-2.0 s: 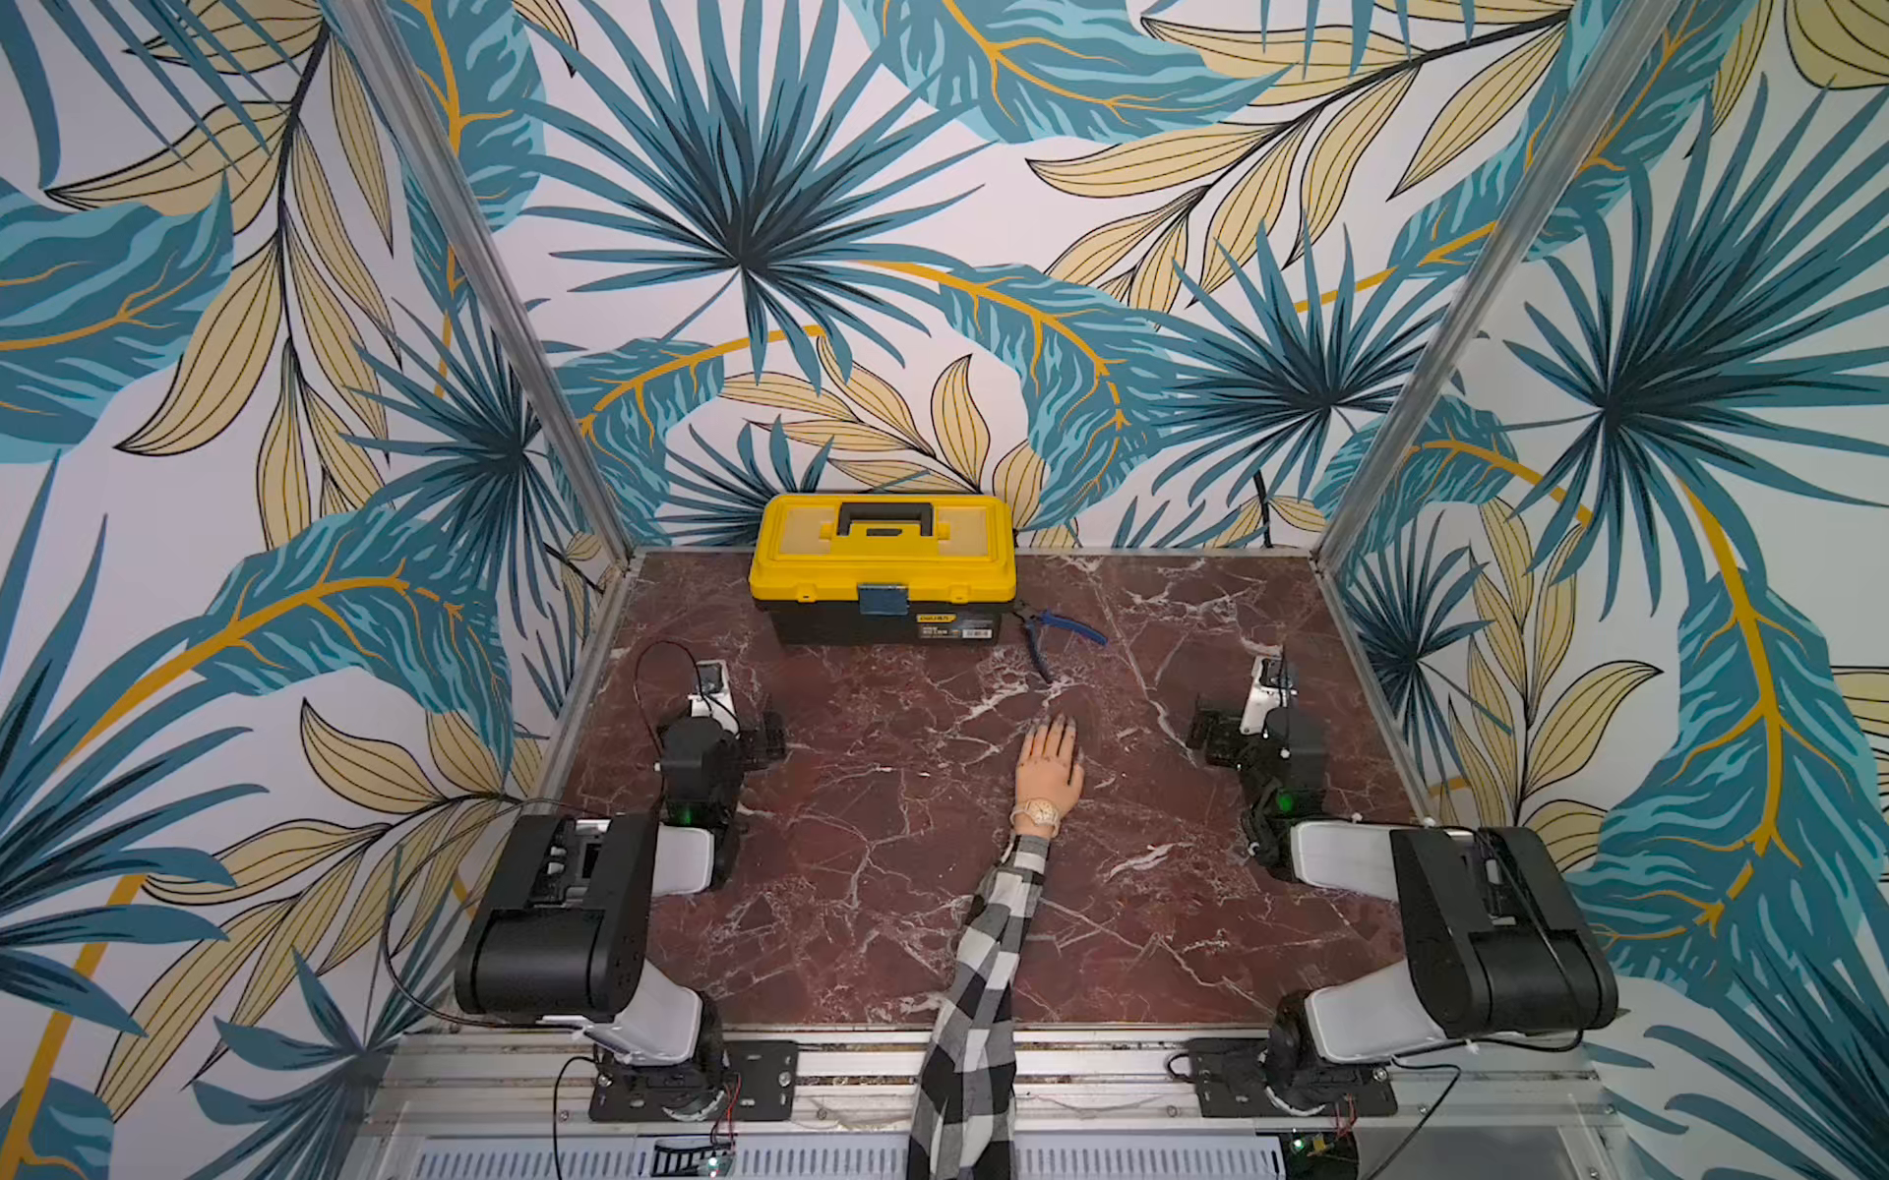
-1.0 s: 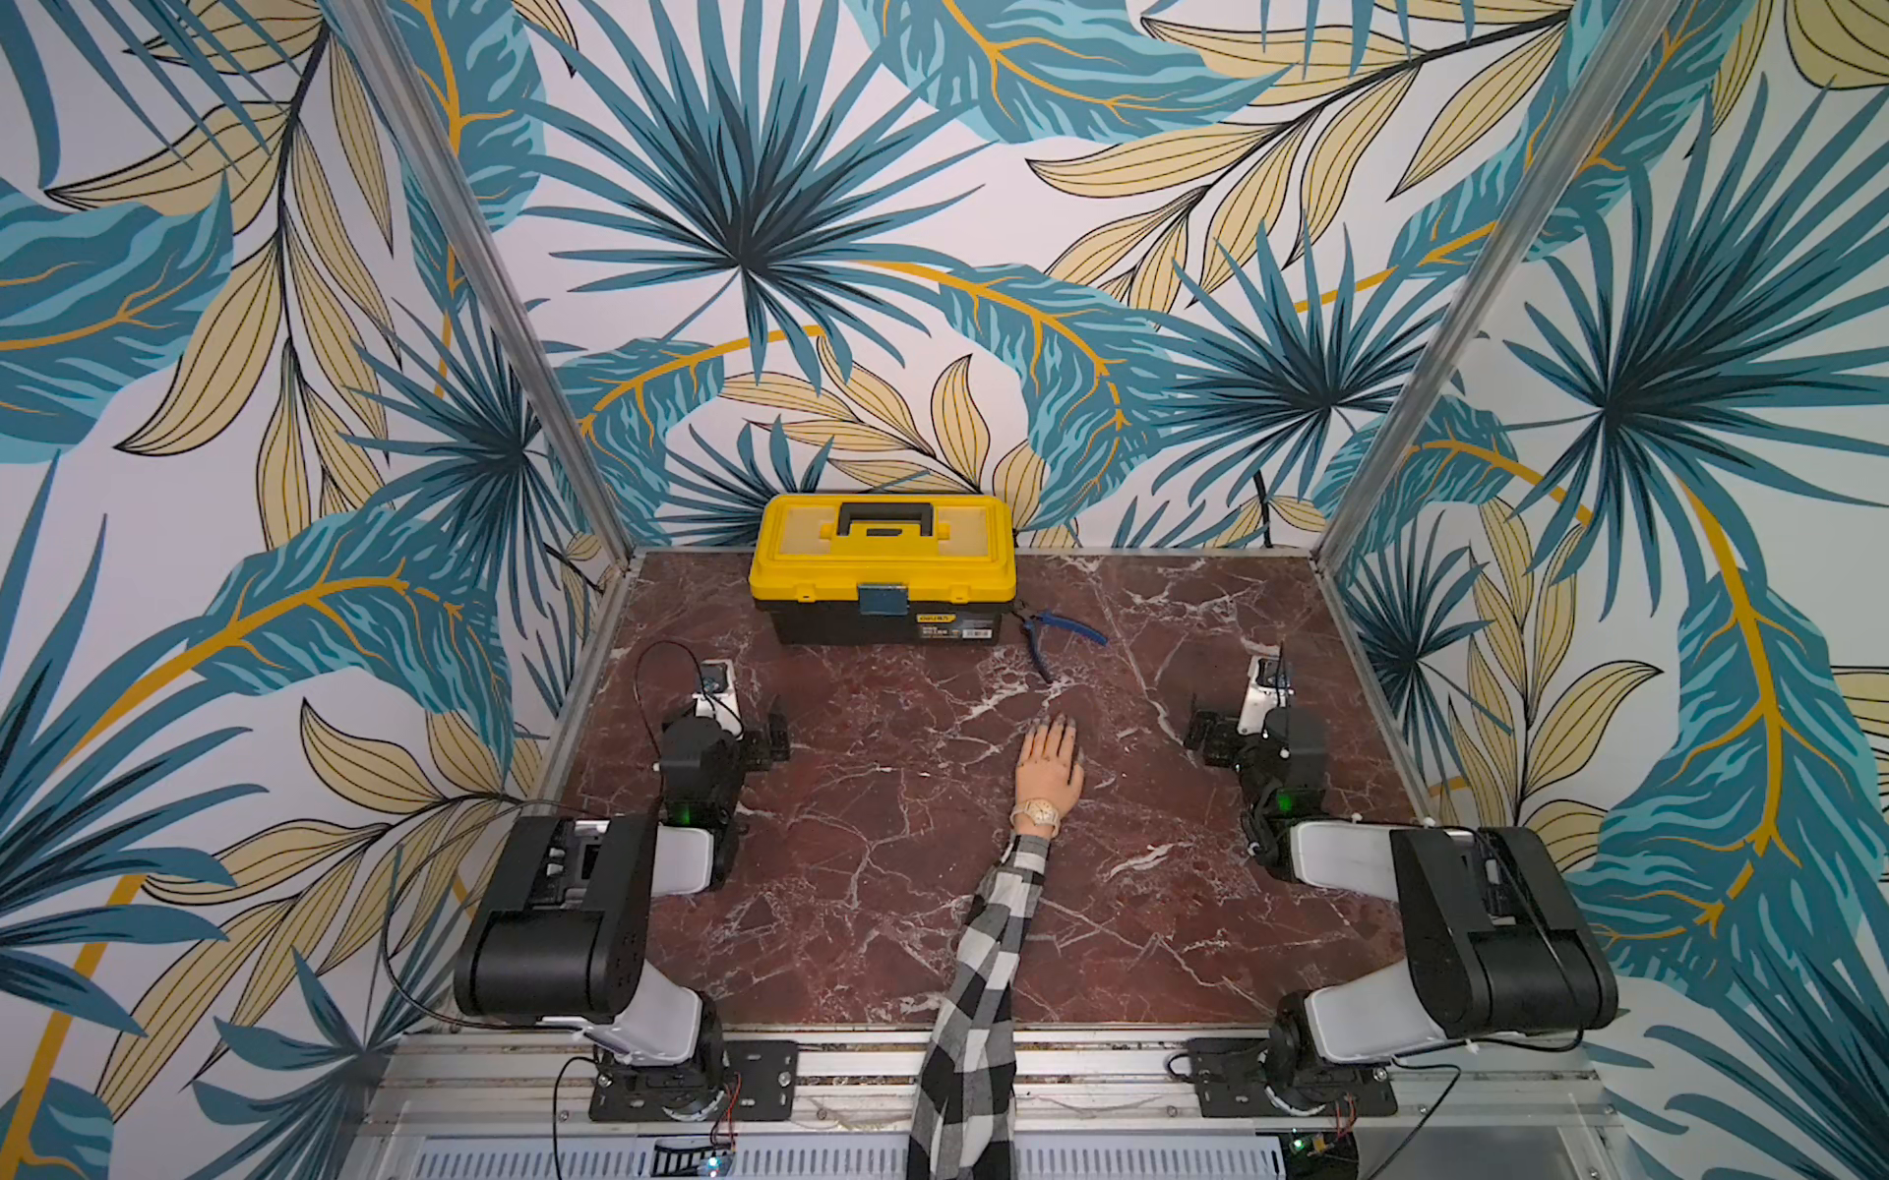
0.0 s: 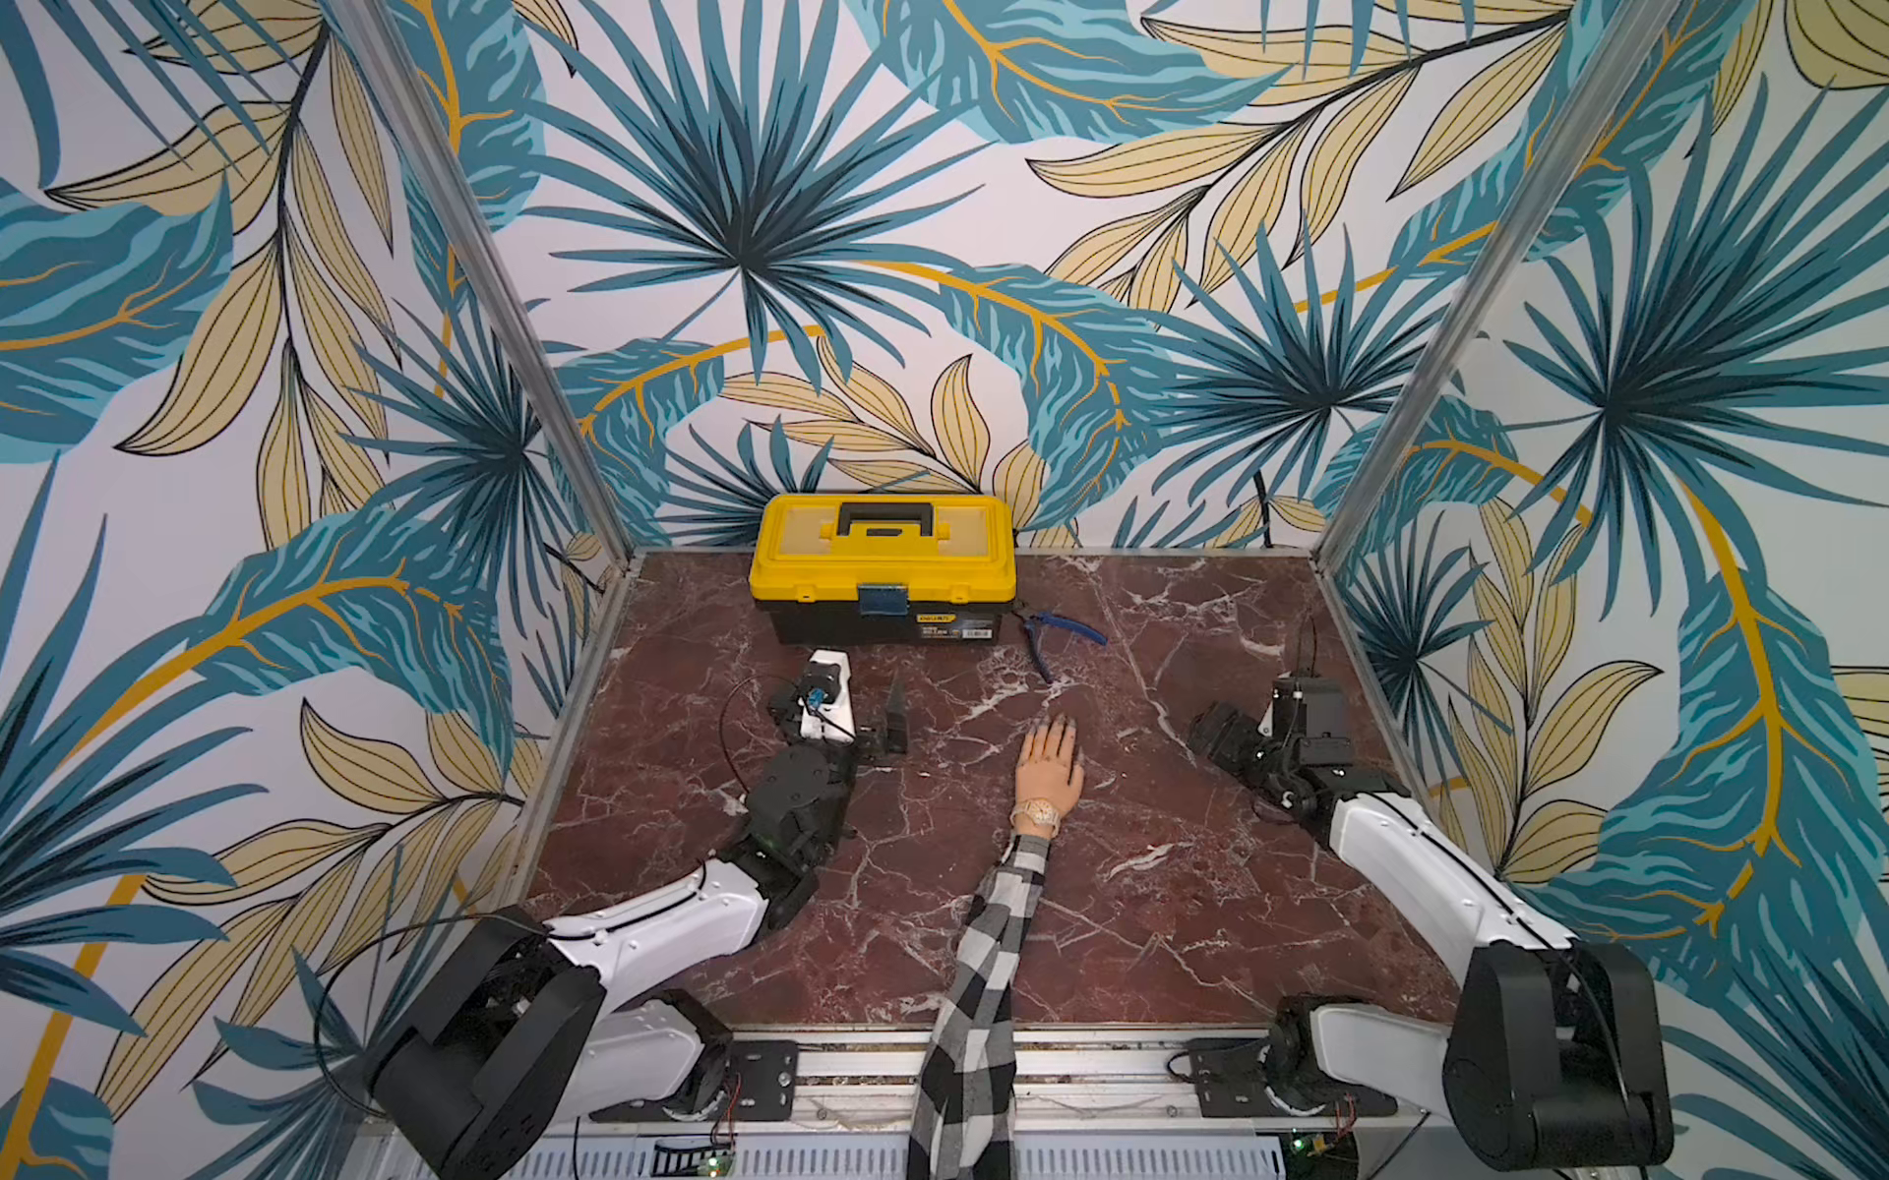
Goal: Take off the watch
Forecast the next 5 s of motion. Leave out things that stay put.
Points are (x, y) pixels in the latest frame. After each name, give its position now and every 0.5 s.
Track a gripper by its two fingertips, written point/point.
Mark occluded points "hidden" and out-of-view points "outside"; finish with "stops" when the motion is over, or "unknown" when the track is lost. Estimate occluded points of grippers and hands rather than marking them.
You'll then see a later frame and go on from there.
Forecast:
beige wristwatch: (1036, 814) (1036, 814) hidden hidden hidden hidden hidden hidden hidden (1021, 817) (1080, 822)
mannequin arm with plaid sleeve: (992, 950) (992, 950) (992, 950) (991, 950) (986, 949) (975, 946) (968, 944) (966, 944) (963, 944) (969, 946) (1042, 954)
left gripper: (897, 717)/(897, 752) (998, 765)/(990, 805) (1051, 813)/(1038, 854) (1067, 838)/(1053, 878) (1059, 841)/(1044, 880) (1035, 834)/(1021, 875) (1023, 832)/(1009, 873) (1020, 830)/(1005, 871) (1016, 829)/(1001, 870) (989, 791)/(989, 837) (950, 772)/(955, 820)
right gripper: (1204, 714)/(1190, 743) (1159, 740)/(1154, 757) (1120, 754)/(1124, 770) (1087, 766)/(1096, 782) (1062, 768)/(1074, 785) (1041, 760)/(1053, 777) (1027, 755)/(1039, 773) (1009, 753)/(1026, 773) (1006, 764)/(1024, 780) (1032, 769)/(1048, 786) (1084, 763)/(1091, 785)

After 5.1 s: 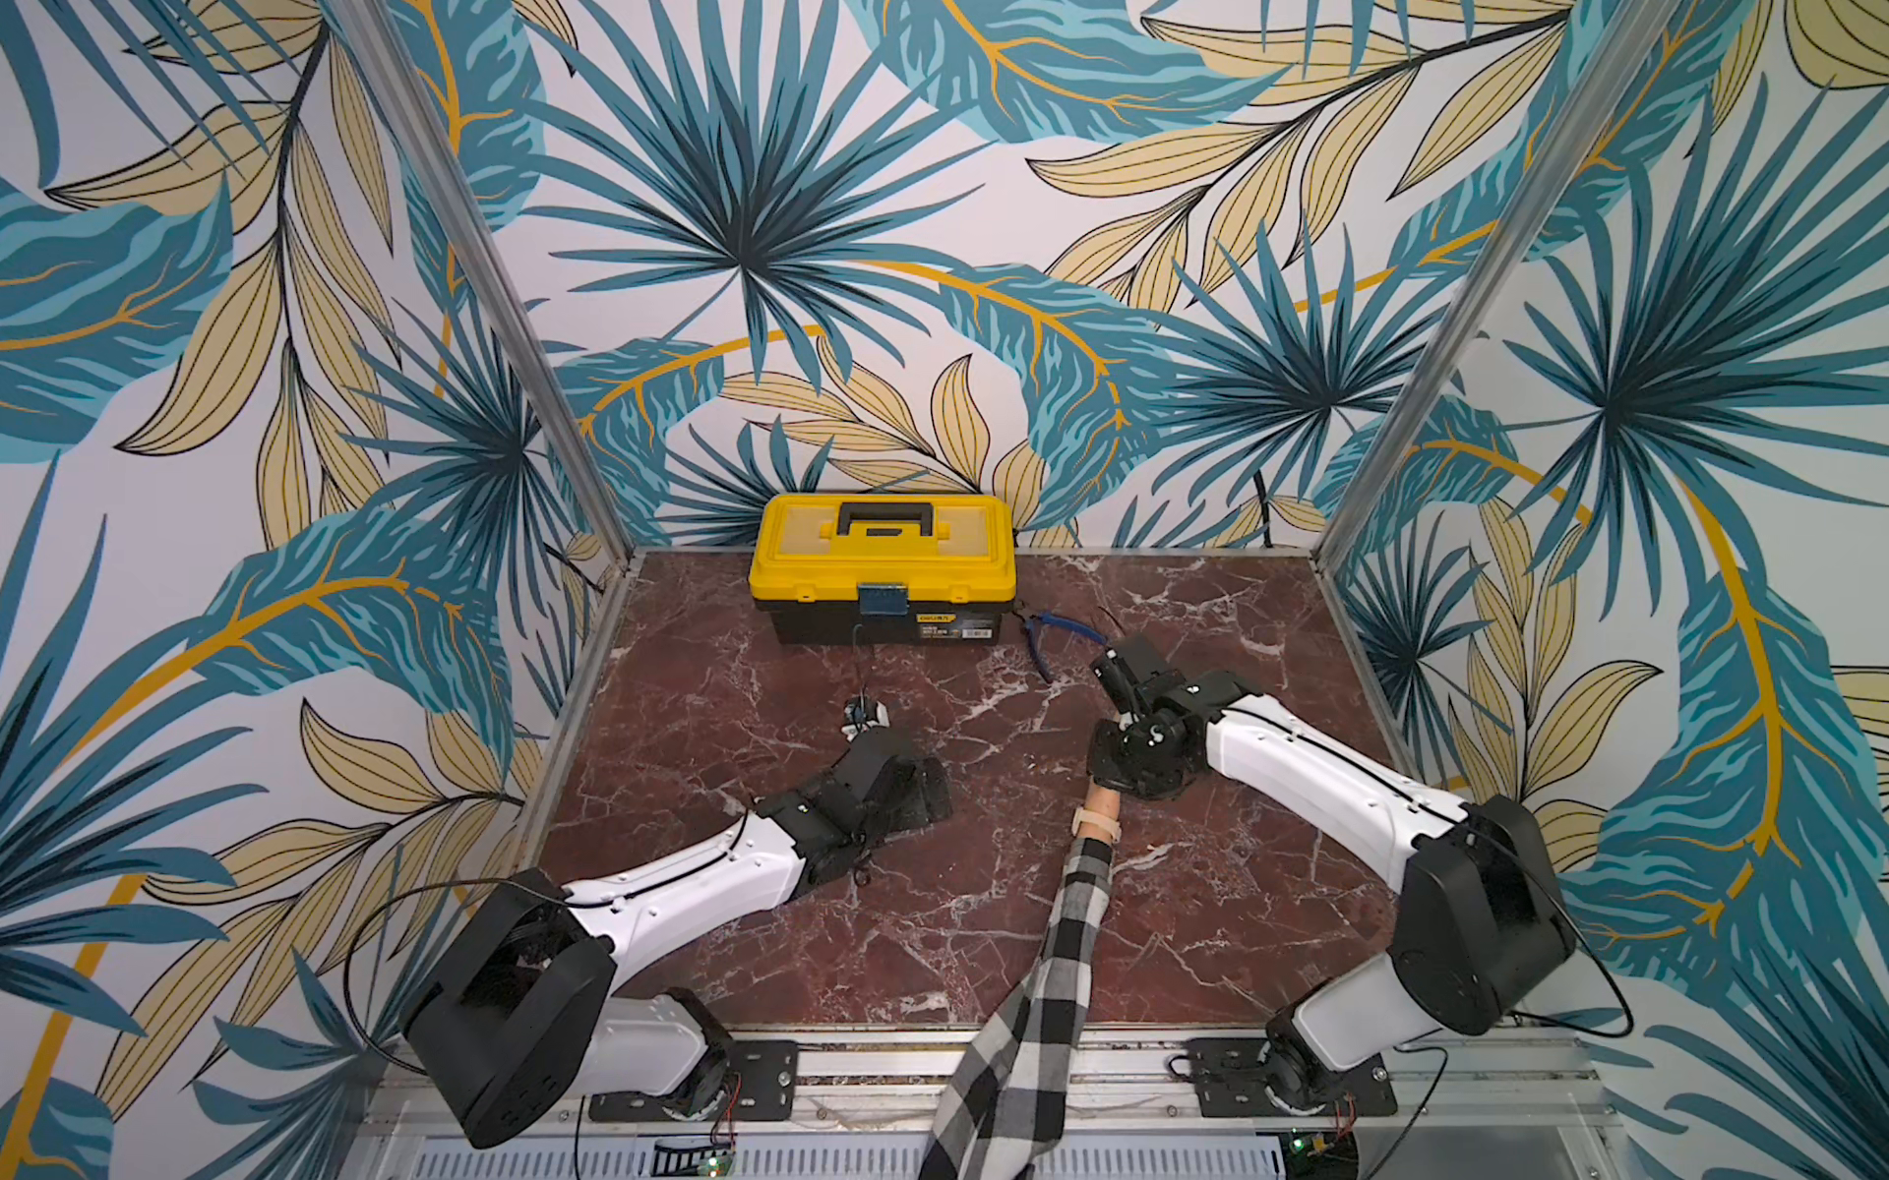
beige wristwatch: (1095, 823) (1060, 826) (1030, 820) (1030, 820) (1027, 820) (1010, 816) (992, 811) stops
mannequin arm with plaid sleeve: (1060, 956) (1045, 956) (1012, 950) (1012, 950) (1011, 949) (1001, 946) stops
left gripper: (941, 770)/(948, 817) (921, 773)/(930, 817) (918, 779)/(924, 823) (924, 772)/(930, 816) (948, 755)/(954, 800) (949, 755)/(958, 802) (959, 755)/(965, 802) (967, 752)/(972, 797) stops
right gripper: (1095, 761)/(1101, 785) (1021, 758)/(1027, 782) (944, 743)/(948, 770) (971, 713)/(971, 743) (1025, 747)/(1012, 778) (998, 747)/(984, 770) (980, 740)/(965, 761) (1010, 750)/(996, 777) (1030, 759)/(1017, 792) (1012, 762)/(998, 798) (998, 767)/(990, 805)

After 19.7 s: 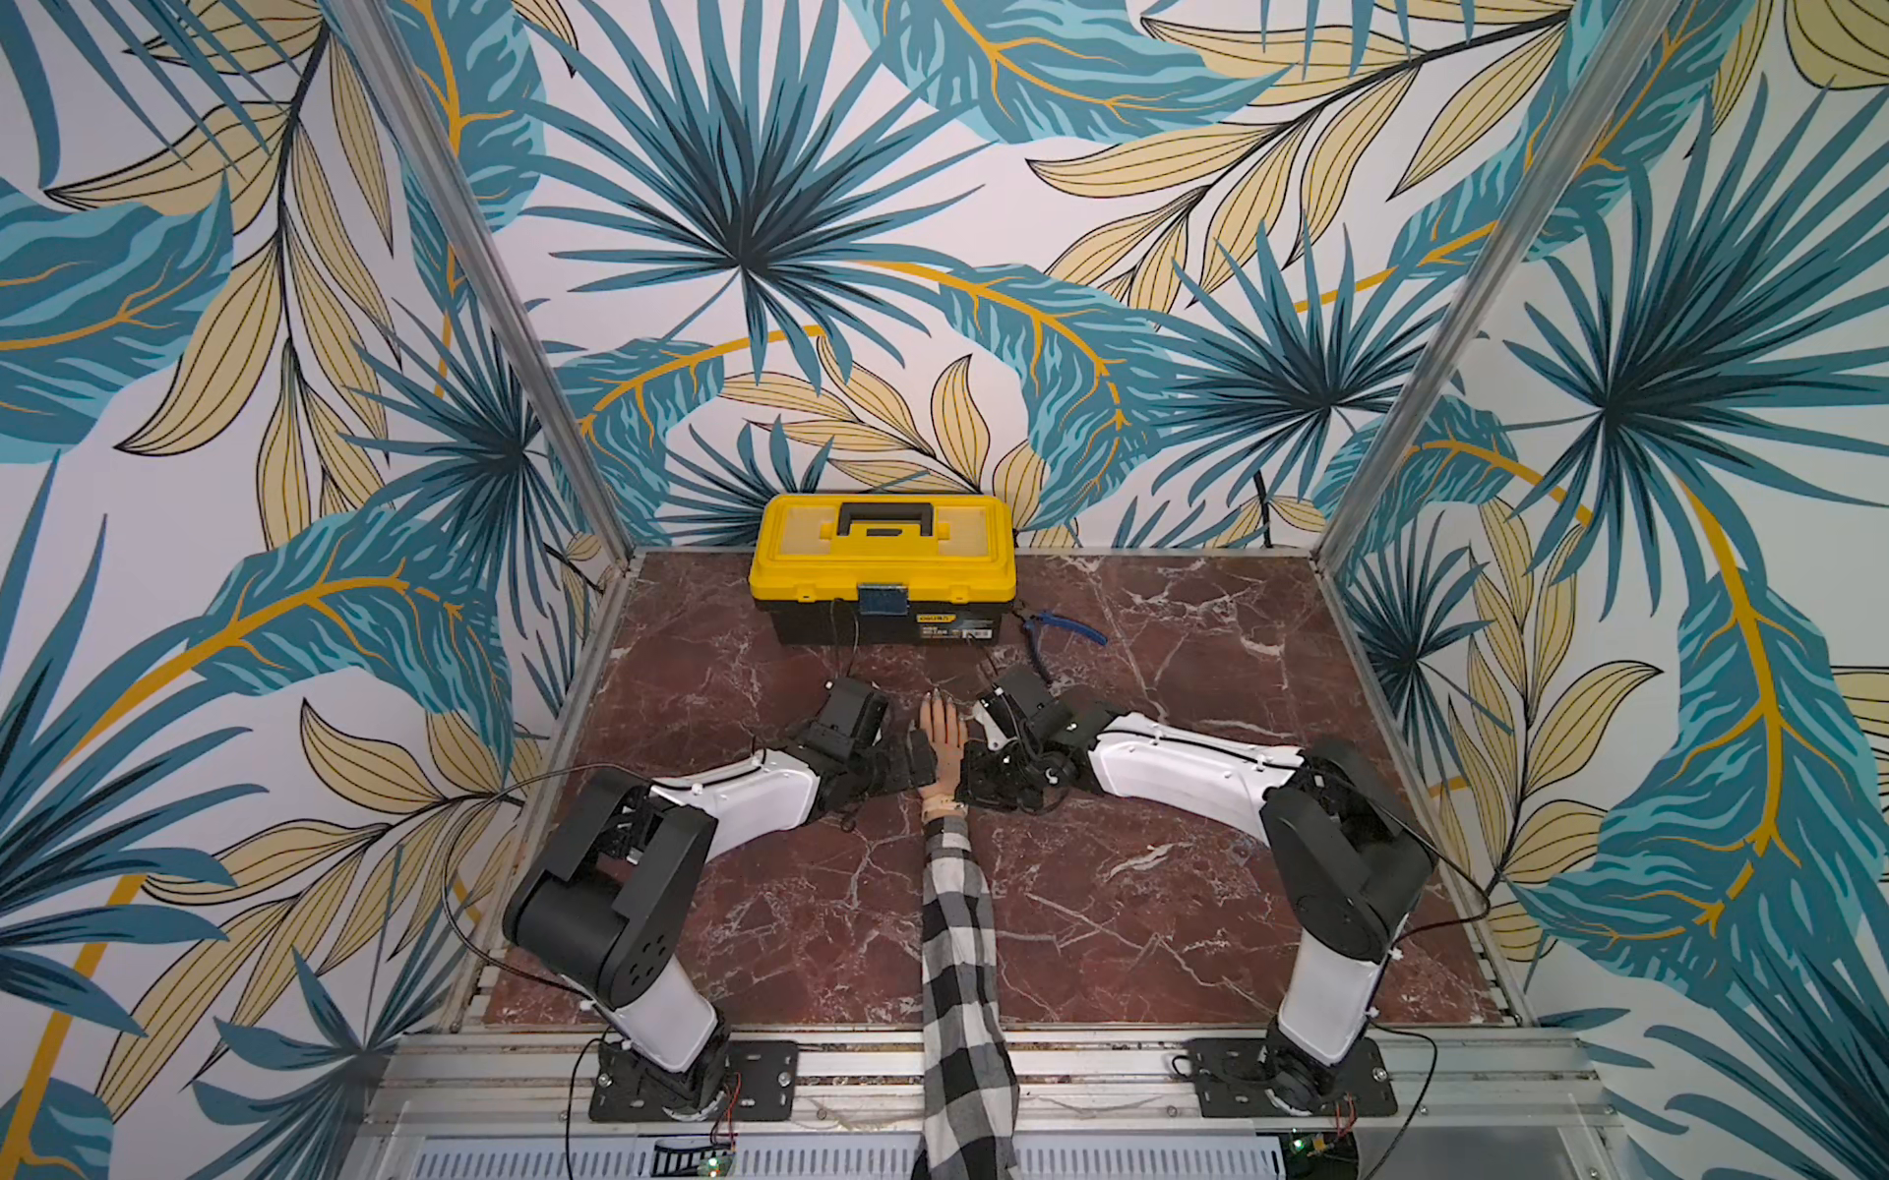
right gripper: (965, 761)/(956, 799) (965, 761)/(944, 776) (972, 751)/(957, 776) (952, 755)/(946, 789) (928, 763)/(932, 804) (926, 767)/(932, 808) (950, 767)/(940, 794) (965, 751)/(946, 767) (950, 737)/(939, 770) (924, 755)/(930, 799) (921, 758)/(930, 802)

